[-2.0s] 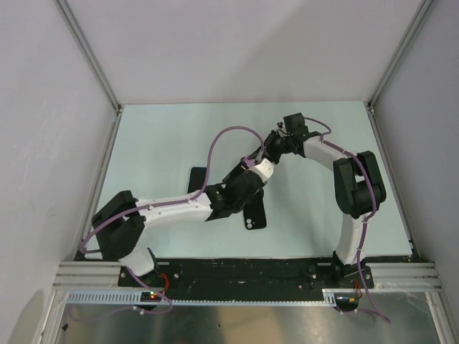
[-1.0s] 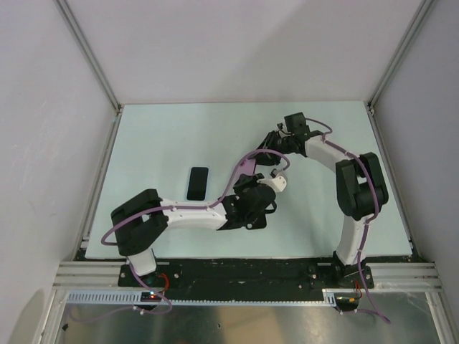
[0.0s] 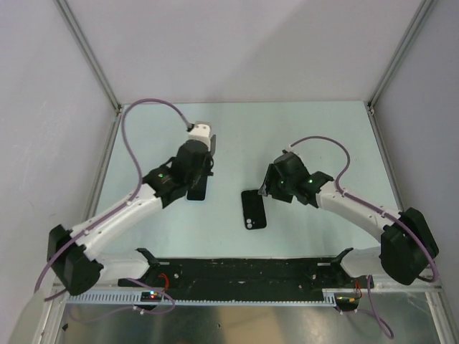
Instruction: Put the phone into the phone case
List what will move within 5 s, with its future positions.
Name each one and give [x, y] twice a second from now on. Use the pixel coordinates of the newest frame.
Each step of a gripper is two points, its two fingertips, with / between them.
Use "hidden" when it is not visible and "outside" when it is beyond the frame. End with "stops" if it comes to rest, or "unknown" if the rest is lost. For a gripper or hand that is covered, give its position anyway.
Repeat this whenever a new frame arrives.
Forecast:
purple phone with black screen: [212, 152] [207, 158] [208, 162] [211, 163] [212, 163] [212, 163] [215, 165] [230, 177] [235, 193] [242, 196] [248, 199]
robot's left gripper: [207, 158]/[208, 158] [206, 163]/[207, 163] [207, 167]/[208, 167] [209, 167]/[210, 167] [209, 167]/[210, 167] [209, 167]/[210, 167] [211, 169]/[212, 169] [225, 180]/[226, 180] [231, 197]/[232, 196] [241, 200]/[241, 199] [247, 201]/[248, 200]
robot's right gripper: [261, 191]/[274, 195] [260, 206]/[268, 206] [263, 199]/[266, 198] [262, 198]/[277, 203] [270, 218]/[278, 228] [263, 218]/[268, 226] [271, 215]/[271, 215] [274, 195]/[274, 195] [264, 198]/[277, 196] [275, 191]/[285, 193] [272, 192]/[280, 194]

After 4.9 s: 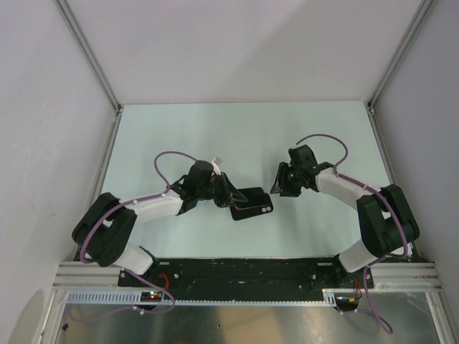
purple phone with black screen: [247, 199] [250, 201] [253, 203] [255, 203] [257, 203] [257, 205] stops
robot's left gripper: [246, 200]/[247, 200] [248, 202]/[249, 201] [248, 205]/[248, 204] [251, 205]/[251, 204] [254, 204]/[255, 204] [252, 206]/[254, 204] [240, 213]/[250, 208] [232, 213]/[243, 209] [235, 214]/[240, 212] [239, 213]/[241, 212] [236, 209]/[240, 208]

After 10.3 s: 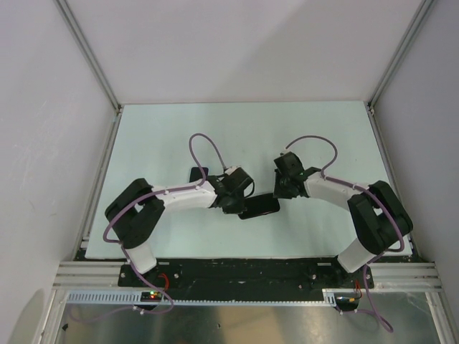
robot's left gripper: [241, 213]/[241, 213] [241, 213]/[241, 213] [240, 213]/[240, 213] [240, 209]/[244, 209] [238, 195]/[241, 195] [241, 196]/[244, 197] [236, 206]/[240, 206] [235, 210]/[240, 210] [238, 214]/[241, 214] [238, 215]/[241, 216] [240, 217]/[241, 218]
robot's right gripper: [275, 196]/[278, 196] [274, 196]/[276, 196] [270, 195]/[273, 195] [268, 194]/[281, 196] [280, 212]/[291, 216] [276, 211]/[279, 213] [270, 202]/[274, 204] [268, 199]/[271, 201] [268, 199]/[271, 200] [266, 196]/[270, 198] [262, 192]/[269, 194]

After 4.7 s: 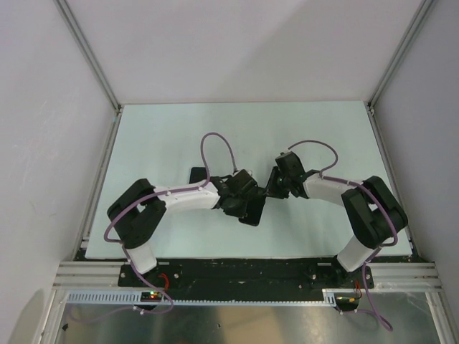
purple phone with black screen: [253, 206] [253, 206] [253, 206] [253, 206] [253, 206] [252, 206] [251, 204] [249, 203] [237, 195] [232, 185] [232, 183]
black phone case: [253, 206] [253, 206] [253, 206] [253, 206] [253, 206] [252, 206] [251, 204] [249, 203] [237, 195] [232, 185] [232, 183]
robot's left gripper: [240, 216]/[242, 217] [241, 217]/[241, 217] [241, 217]/[241, 217] [241, 217]/[241, 217] [241, 217]/[241, 217] [241, 217]/[241, 217] [240, 215]/[241, 215] [216, 201]/[230, 201] [197, 200]/[210, 197] [191, 199]/[204, 196] [191, 200]/[204, 197]
robot's right gripper: [264, 193]/[267, 194] [262, 192]/[274, 195] [257, 219]/[266, 221] [253, 221]/[260, 222] [256, 222]/[260, 223] [258, 221]/[261, 221] [254, 202]/[262, 204] [243, 198]/[260, 201] [228, 197]/[245, 199] [230, 187]/[248, 191] [239, 175]/[257, 181]

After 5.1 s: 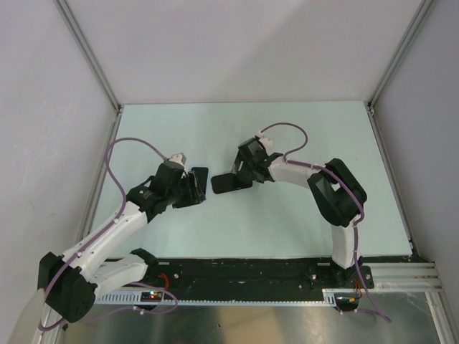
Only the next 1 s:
robot's left gripper: [191, 200]/[204, 197] [190, 197]/[206, 194] [184, 188]/[206, 182]
robot's right gripper: [235, 171]/[253, 177] [234, 171]/[252, 176] [264, 177]/[286, 183]

